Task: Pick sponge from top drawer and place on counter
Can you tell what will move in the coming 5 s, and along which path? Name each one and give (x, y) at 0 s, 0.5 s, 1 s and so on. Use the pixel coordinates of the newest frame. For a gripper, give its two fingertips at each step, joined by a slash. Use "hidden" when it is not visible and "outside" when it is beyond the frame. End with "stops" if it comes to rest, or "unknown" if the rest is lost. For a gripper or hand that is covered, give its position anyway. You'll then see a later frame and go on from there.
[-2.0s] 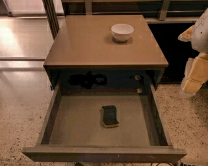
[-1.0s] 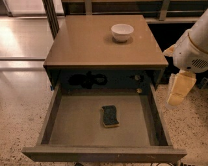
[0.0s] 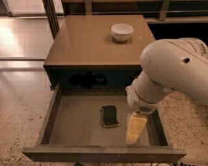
green and yellow sponge: (110, 116) (110, 116) (110, 116) (110, 116) (110, 116) (110, 116) (110, 116) (110, 116) (110, 117) (110, 120) (110, 121)
robot gripper with yellow fingers: (130, 143)/(126, 89) (128, 141)/(124, 90) (122, 136)/(119, 93) (118, 133)/(116, 92) (115, 131)/(112, 91) (111, 134)/(110, 96) (105, 139)/(105, 103) (105, 142)/(106, 106) (104, 139)/(107, 111) (104, 135)/(107, 116) (104, 130)/(107, 120)

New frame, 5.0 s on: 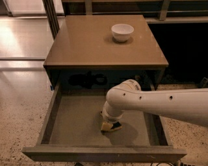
green and yellow sponge: (110, 121) (111, 120) (111, 117) (114, 100) (116, 86) (115, 82) (113, 67) (103, 57) (94, 47) (93, 51) (94, 55)
robot gripper with yellow fingers: (104, 130)/(107, 120) (105, 129)/(107, 119) (105, 127)/(108, 116) (109, 109)/(108, 94) (112, 95)/(108, 79) (111, 91)/(107, 75) (109, 77)/(104, 60) (100, 67)/(95, 51) (92, 56)/(86, 41) (91, 60)/(87, 46) (92, 64)/(87, 50)

